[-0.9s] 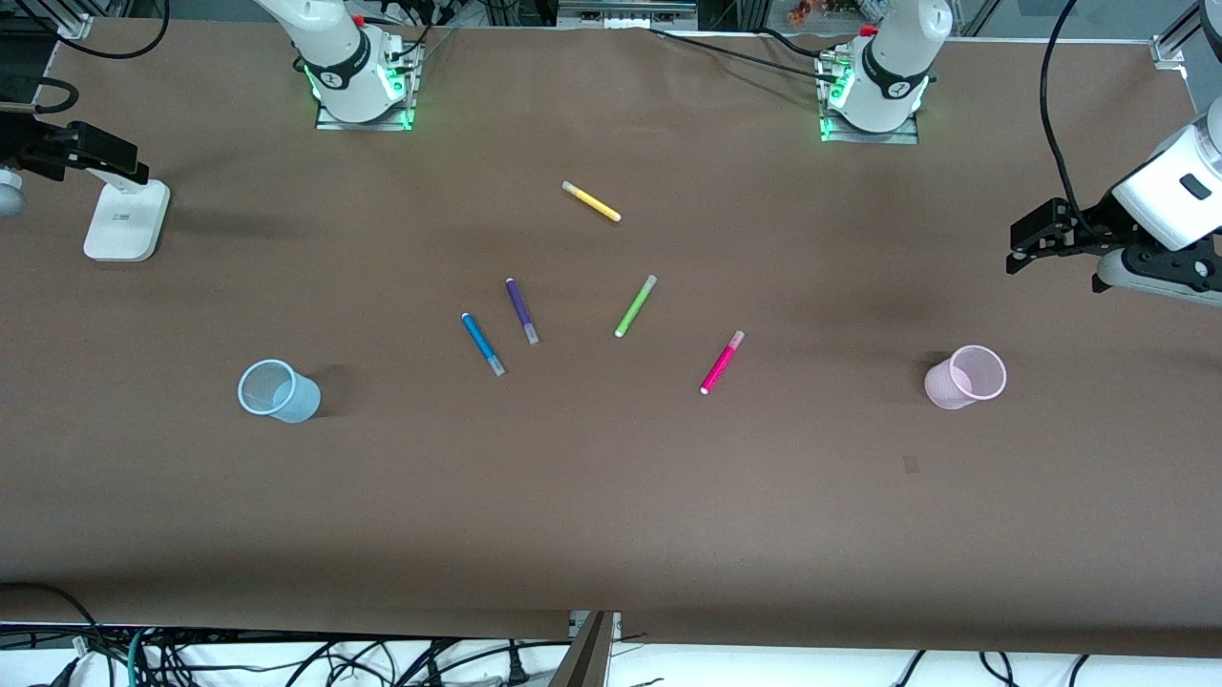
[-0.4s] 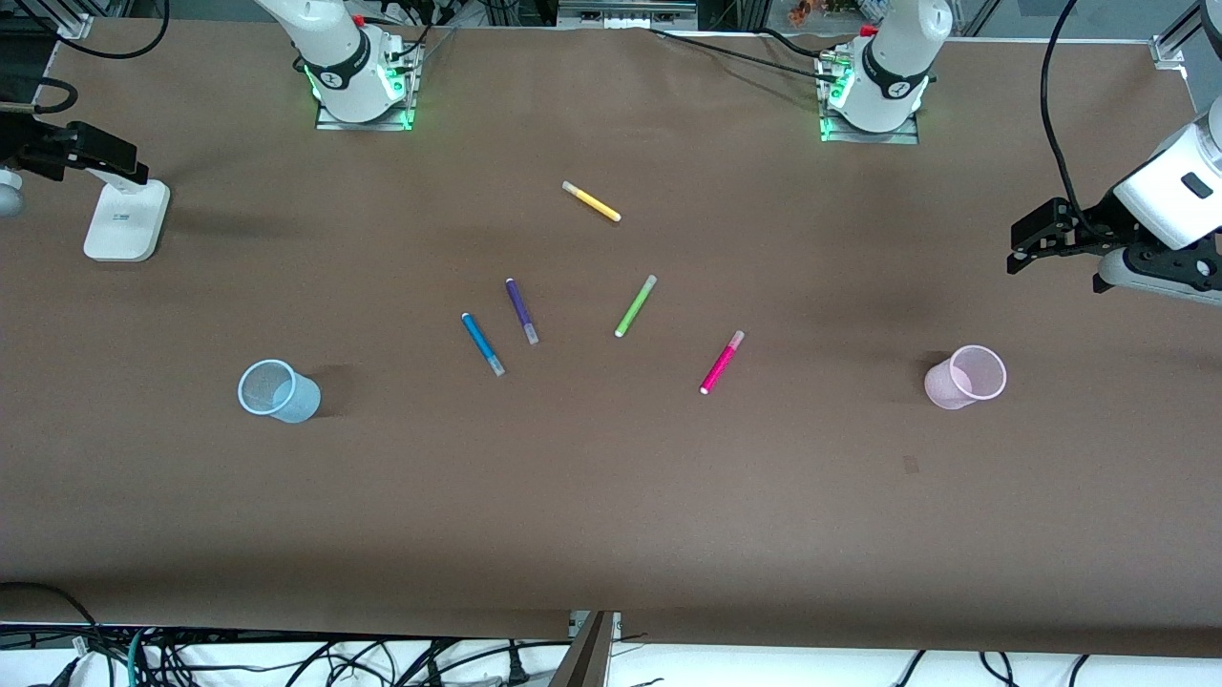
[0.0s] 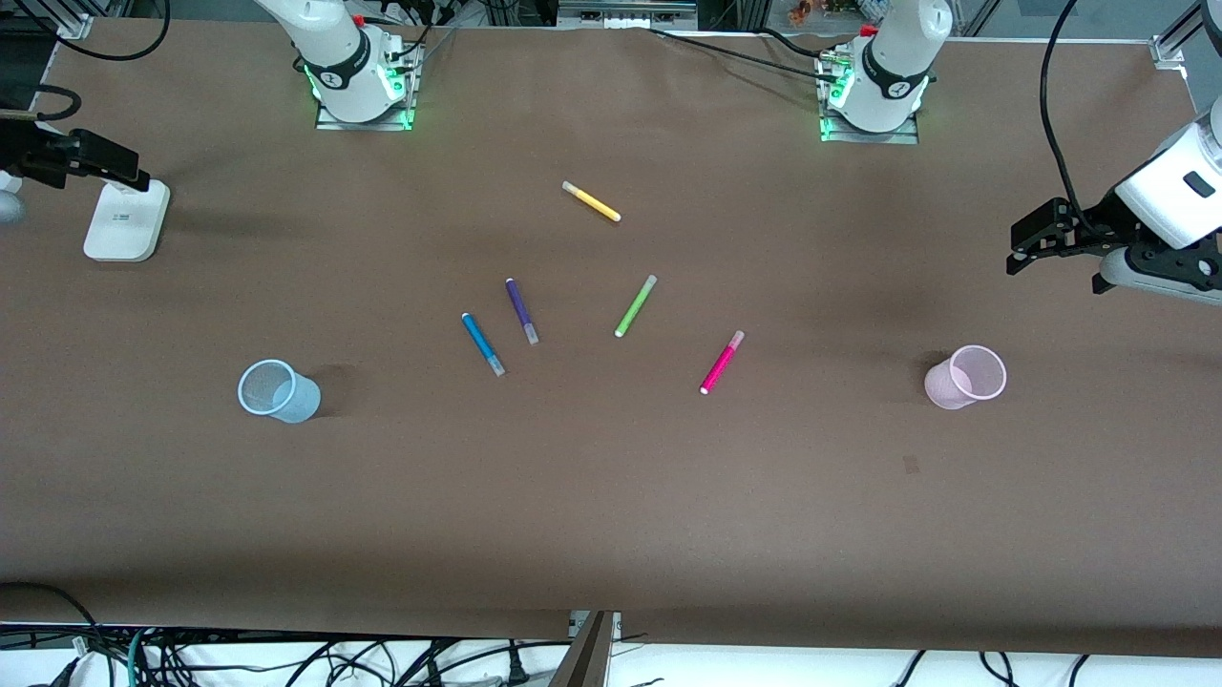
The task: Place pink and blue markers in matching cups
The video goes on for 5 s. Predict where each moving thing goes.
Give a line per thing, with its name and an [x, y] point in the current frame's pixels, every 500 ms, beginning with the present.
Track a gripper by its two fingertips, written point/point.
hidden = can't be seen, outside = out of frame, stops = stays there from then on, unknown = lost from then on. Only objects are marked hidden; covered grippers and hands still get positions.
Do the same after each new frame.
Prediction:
pink marker: [722, 363] [722, 363] [722, 363] [722, 363] [722, 363] [723, 364] [739, 372] [818, 363] hidden hidden hidden
robot's left gripper: [1012, 268]/[1091, 285] [993, 272]/[1070, 291] [823, 342]/[884, 363] [744, 335]/[796, 355] [723, 334]/[770, 354] [719, 339]/[762, 356] [732, 347]/[742, 350] [808, 334]/[817, 338] [966, 304]/[976, 312] [1061, 325]/[1069, 335] [1073, 336]/[1080, 345]
robot's right gripper: [66, 181]/[143, 185] [136, 242]/[208, 241] [235, 304]/[300, 296] [361, 344]/[417, 327] [432, 365]/[482, 345] [458, 382]/[504, 362] [464, 379]/[508, 360] [486, 372]/[498, 366] [459, 387]/[467, 382] [371, 404]/[379, 396] [319, 406]/[325, 397]

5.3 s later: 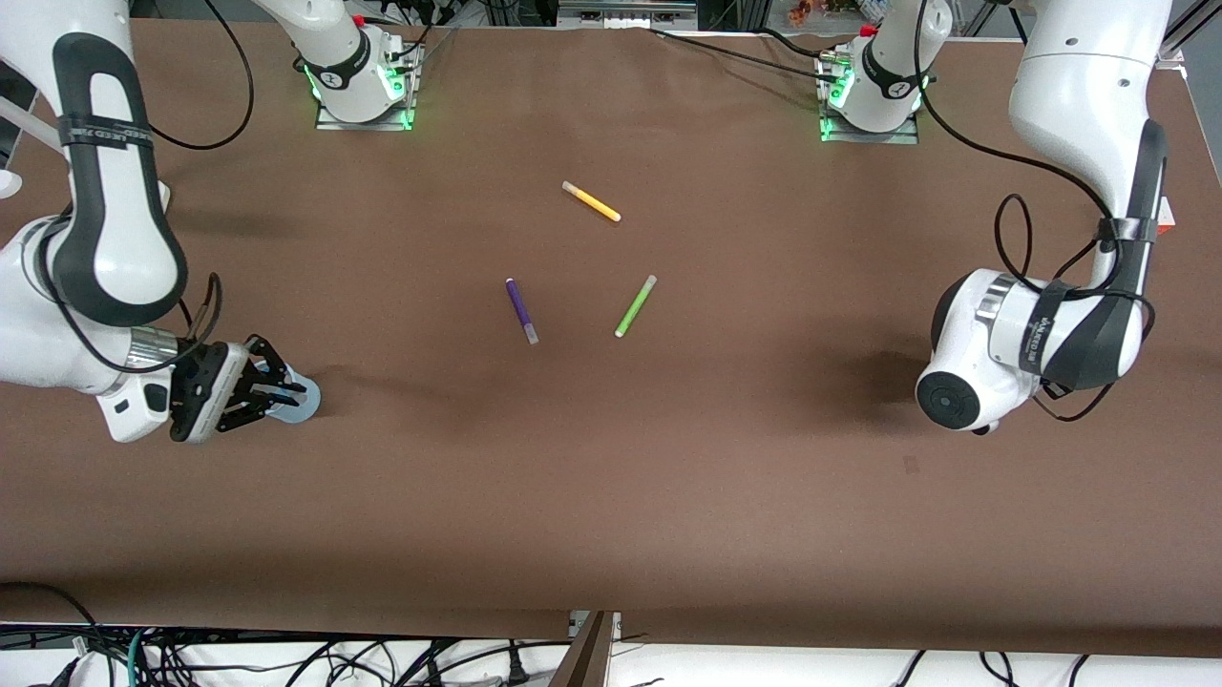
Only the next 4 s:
robot's left gripper: [1052, 339]/[1059, 348] [1023, 338]/[1042, 362] [990, 335]/[1041, 381] [964, 320]/[1038, 349] [1003, 288]/[1086, 305] [980, 261]/[1060, 277] [995, 261]/[1074, 275] [996, 259]/[1074, 273] [1009, 253]/[1088, 267]
robot's right gripper: [296, 401]/[301, 391] [290, 399]/[293, 389] [286, 396]/[289, 386] [283, 400]/[288, 379] [252, 420]/[270, 362] [205, 404]/[234, 353] [159, 335]/[216, 311] [143, 232]/[211, 228] [61, 195]/[141, 201]

